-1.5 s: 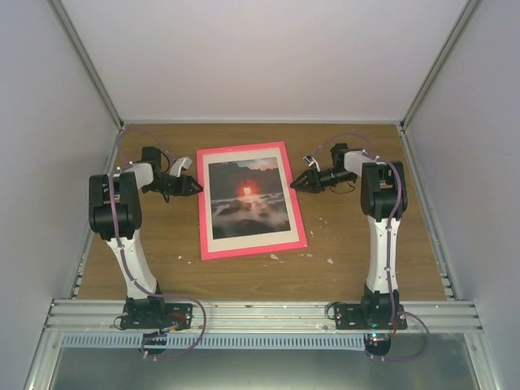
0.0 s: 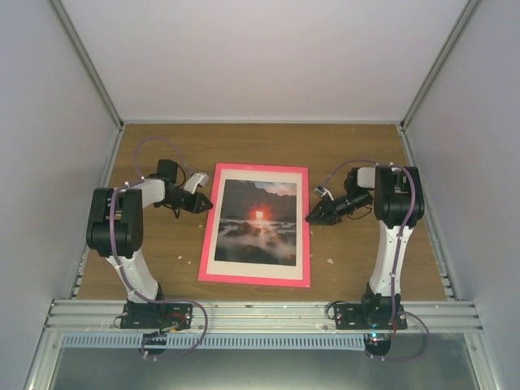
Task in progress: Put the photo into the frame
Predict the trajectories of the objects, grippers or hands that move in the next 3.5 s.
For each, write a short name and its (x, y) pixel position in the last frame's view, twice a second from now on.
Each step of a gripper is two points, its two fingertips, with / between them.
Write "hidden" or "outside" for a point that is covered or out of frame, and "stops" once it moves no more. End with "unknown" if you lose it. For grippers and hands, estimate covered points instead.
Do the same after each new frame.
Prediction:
robot's left gripper: (211, 207)/(213, 208) (211, 210)/(213, 211) (211, 212)/(213, 213) (211, 216)/(215, 218) (194, 207)/(209, 212) (159, 134)/(182, 142) (141, 153)/(168, 156) unknown
robot's right gripper: (306, 221)/(309, 223) (307, 221)/(310, 224) (308, 219)/(312, 222) (309, 217)/(314, 221) (324, 203)/(332, 210) (350, 167)/(364, 169) (373, 159)/(393, 158) unknown

